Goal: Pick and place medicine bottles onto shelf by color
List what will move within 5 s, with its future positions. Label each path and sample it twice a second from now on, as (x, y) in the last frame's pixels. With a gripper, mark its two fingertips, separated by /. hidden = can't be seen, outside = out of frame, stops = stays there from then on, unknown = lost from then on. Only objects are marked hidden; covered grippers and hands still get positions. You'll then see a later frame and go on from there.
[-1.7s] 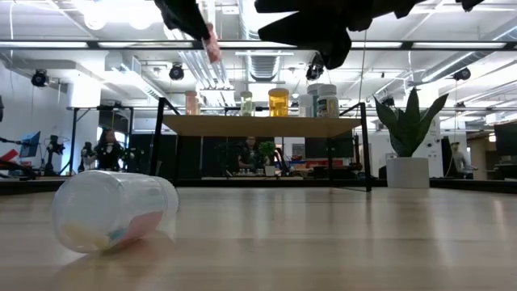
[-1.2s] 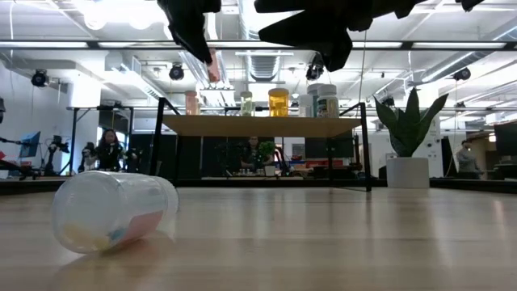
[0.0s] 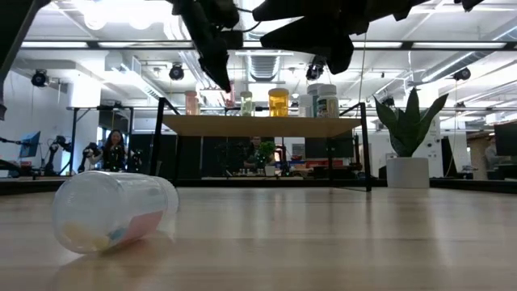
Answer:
small pink pill bottle: (229, 95) (229, 99) (229, 103) (228, 106) (228, 110) stops
robot's left gripper: (226, 92)/(226, 91) (221, 99)/(223, 97) (224, 102)/(225, 100) (225, 112)/(226, 111) (223, 115)/(224, 115) (223, 116)/(224, 114) (214, 110)/(215, 109) (205, 87)/(206, 85) (195, 21)/(191, 13) outside outside
robot's right gripper: (253, 16)/(259, 40) (253, 18)/(260, 41) (253, 18)/(260, 41) (253, 18)/(260, 41) (253, 18)/(260, 41) (253, 18)/(260, 41) (253, 18)/(260, 41) (253, 20)/(261, 43) outside/(249, 14) (231, 25)/(253, 61) (176, 114)/(234, 156)

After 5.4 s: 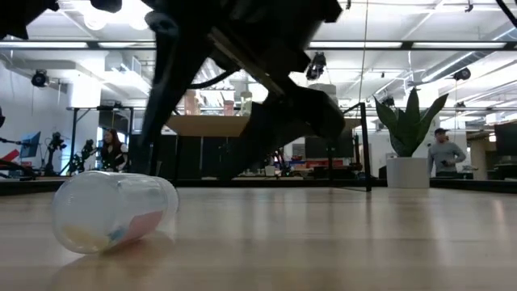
clear pill bottle with white cap: (115, 211) (200, 221) (208, 255) (350, 227) (281, 210) (229, 199) (203, 197) (178, 194) (163, 193) (163, 193) (176, 193)
robot's left gripper: outside outside outside outside outside outside (136, 57)/(101, 36) (126, 132)/(87, 121) (130, 163)/(85, 158) (135, 195)/(85, 193) (138, 177)/(67, 167)
robot's right gripper: (150, 139)/(218, 175) (95, 209)/(193, 231) (142, 164)/(210, 191) (262, 81)/(310, 137) (301, 115)/(355, 142) (245, 132)/(300, 143) outside/(197, 96) outside/(169, 167) outside/(230, 105) (273, 60)/(299, 93) (264, 88)/(291, 118)

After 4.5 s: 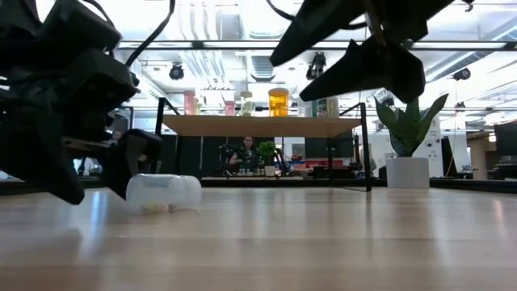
clear pill bottle with white cap: (163, 193) (176, 193) (188, 193) (183, 193) (166, 194) (165, 193) (159, 193) (151, 193) (147, 185) (151, 139) (174, 75)
robot's left gripper: (135, 195)/(85, 193) (138, 177)/(67, 167) (105, 27)/outside outside (78, 10)/outside outside outside outside outside outside outside
robot's right gripper: (273, 60)/(299, 93) (264, 88)/(291, 118) (200, 81)/(219, 93) (198, 166)/(214, 159) (211, 153)/(216, 144) (177, 157)/(178, 144) (144, 180)/(156, 175) (151, 201)/(167, 195) (150, 210)/(164, 203) (142, 154)/(155, 156) (148, 54)/(159, 71)

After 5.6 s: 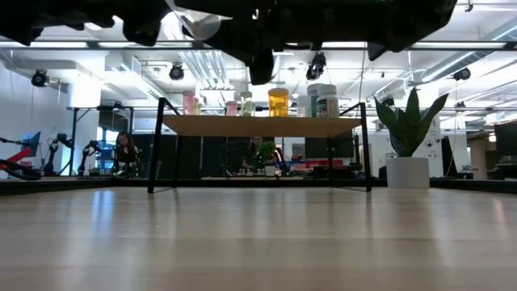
clear pill bottle with white cap: (194, 18) (191, 12) (192, 12) (189, 18) (201, 44) (221, 81) (219, 96) (221, 101) (224, 105) stops
robot's left gripper: outside outside outside (187, 2)/outside (201, 31)/(201, 27) (225, 78)/(229, 77) (219, 85)/(226, 85) (221, 96)/(228, 94) (224, 102)/(230, 101) (224, 99)/(232, 97) (221, 83)/(232, 78)
robot's right gripper: (178, 3)/(184, 25) outside/(179, 16) outside/(179, 17) (205, 1)/(217, 37) outside/(256, 2) outside/(261, 11) outside/(262, 9) stops

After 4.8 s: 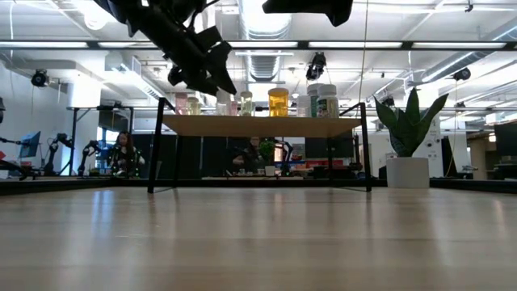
robot's left gripper: (221, 96)/(233, 93) (220, 46)/(228, 37) outside outside outside outside (119, 33)/(97, 15) (109, 50)/(103, 46) (105, 52)/(105, 52) stops
robot's right gripper: outside/(262, 7) outside outside outside outside outside (442, 52)/(425, 61) (434, 69)/(433, 69) (416, 86)/(416, 86) stops

